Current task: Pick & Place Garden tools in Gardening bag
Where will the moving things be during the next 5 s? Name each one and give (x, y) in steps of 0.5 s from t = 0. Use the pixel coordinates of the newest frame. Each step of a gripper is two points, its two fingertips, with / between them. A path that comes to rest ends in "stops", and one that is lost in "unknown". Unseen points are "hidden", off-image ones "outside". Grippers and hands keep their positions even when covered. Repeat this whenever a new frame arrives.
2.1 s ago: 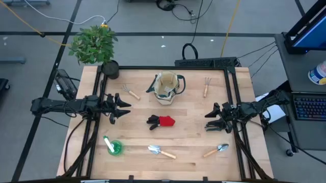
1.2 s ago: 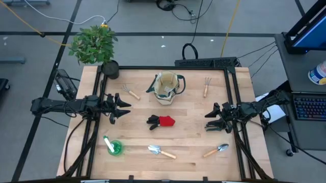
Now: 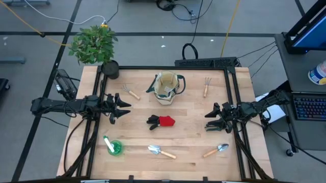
robot's left gripper: (131, 106)/(131, 111) (131, 106)/(131, 111) (130, 100)/(130, 104) (127, 98)/(125, 101) (125, 117)/(129, 118) (111, 133)/(118, 132) (103, 145)/(110, 143) (107, 144)/(113, 142) (107, 143)/(114, 142) (104, 148)/(112, 147) (105, 148)/(112, 147)

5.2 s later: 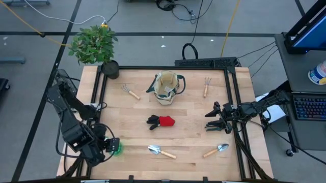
green spray bottle: (114, 146) (114, 146) (114, 146) (114, 146) (114, 146) (114, 146) (114, 146) (115, 146) (116, 146) (121, 143) (133, 131)
robot's left gripper: (105, 148)/(112, 148) (105, 149)/(112, 148) (103, 148)/(110, 146) (101, 146)/(109, 144) (103, 144)/(111, 142) (103, 142)/(111, 140) (105, 144)/(112, 142) (105, 143)/(112, 141) (110, 142)/(112, 142) (114, 140)/(116, 140) (128, 128)/(130, 128)

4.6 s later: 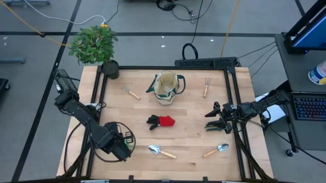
green spray bottle: (122, 142) (135, 129) (150, 108) (164, 88) (178, 67) (171, 69) (165, 75) (162, 84) stops
robot's left gripper: (116, 139)/(118, 139) (132, 124)/(134, 124) (157, 101)/(159, 101) (168, 75)/(170, 75) (168, 64)/(170, 64) (164, 62)/(165, 62) (160, 71)/(162, 72) (160, 79)/(161, 80) (160, 81)/(162, 81) (162, 76)/(163, 76) (160, 73)/(162, 74)

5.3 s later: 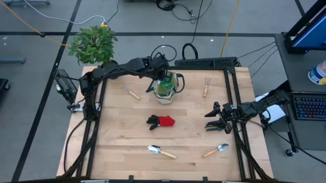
green spray bottle: (164, 84) (164, 83) (163, 84) (162, 84) (162, 84) (162, 84) (163, 84) (164, 84) (167, 81) (170, 79) (171, 78)
robot's left gripper: (161, 75)/(163, 75) (162, 72)/(166, 73) (161, 70)/(166, 71) (155, 85)/(159, 88) (155, 85)/(159, 88) (156, 81)/(160, 84) (157, 78)/(161, 81) (158, 78)/(160, 79) (160, 75)/(162, 76) (164, 72)/(166, 72) (164, 69)/(166, 70)

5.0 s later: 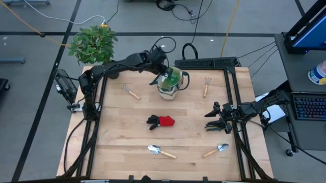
red and black glove: (161, 121) (161, 121) (161, 121) (161, 121) (161, 121) (161, 121) (161, 121) (161, 121) (161, 121) (161, 122) (164, 110)
robot's left gripper: (164, 69)/(166, 70) (167, 63)/(169, 64) (168, 74)/(170, 76) (166, 112)/(167, 114) (166, 115)/(168, 117) (165, 109)/(170, 118) (165, 109)/(171, 121) (165, 114)/(169, 126) (164, 112)/(167, 124) (163, 118)/(165, 129) (166, 119)/(167, 121)

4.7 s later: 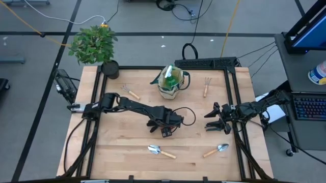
red and black glove: (161, 123) (167, 101) (172, 79) (175, 68) (175, 70) (174, 71) (175, 74) (175, 77) stops
robot's left gripper: (162, 120)/(164, 128) (174, 107)/(175, 109) (181, 68)/(183, 69) (182, 67)/(184, 69) (178, 69)/(180, 71) (177, 67)/(179, 69) (178, 74)/(180, 76) (175, 76)/(176, 78) (174, 76)/(176, 79) (172, 73)/(177, 79) (171, 69)/(177, 77)

